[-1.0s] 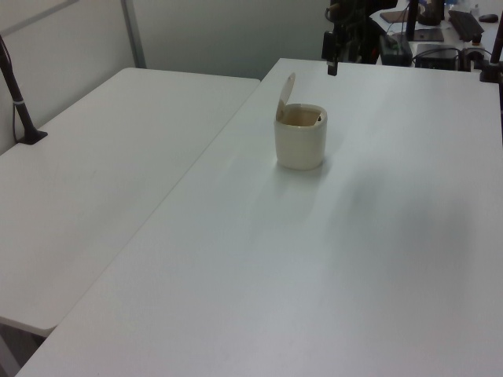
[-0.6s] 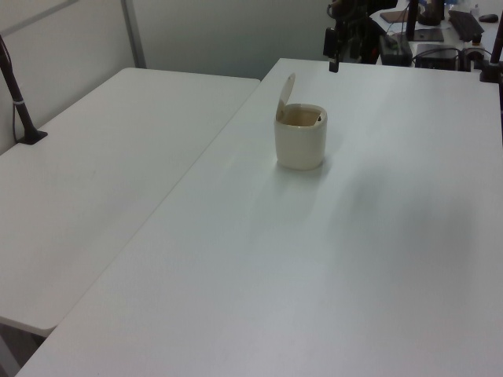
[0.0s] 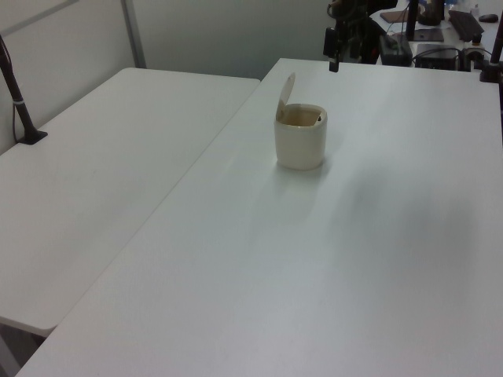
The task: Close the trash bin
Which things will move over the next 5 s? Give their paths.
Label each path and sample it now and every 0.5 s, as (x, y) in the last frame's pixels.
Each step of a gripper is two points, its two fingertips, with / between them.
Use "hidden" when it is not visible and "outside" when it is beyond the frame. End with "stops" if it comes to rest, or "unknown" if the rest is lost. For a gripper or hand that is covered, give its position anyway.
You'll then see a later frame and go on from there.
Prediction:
gripper: (354, 59)/(334, 71) (355, 56)/(335, 68) (355, 56)/(335, 68) (355, 56)/(335, 68) (350, 61)/(337, 70) (333, 66)/(325, 71) (316, 75)/(307, 79) (310, 74)/(303, 77) (294, 64)/(292, 65) (290, 64)/(288, 65) (283, 67)/(281, 68)

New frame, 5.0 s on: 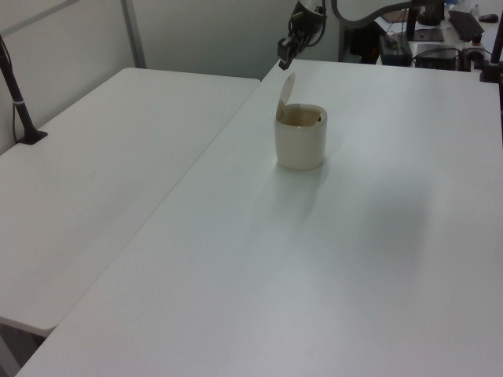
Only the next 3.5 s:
cream trash bin lid: (286, 96) (286, 96) (292, 100) (299, 111) (300, 115) stops
gripper: (284, 67)/(281, 68) (279, 77)/(277, 79) (291, 90)/(289, 91) (305, 107)/(303, 108) (308, 118)/(306, 120) (307, 117)/(305, 119) (330, 96)/(322, 104) (352, 73)/(337, 88)

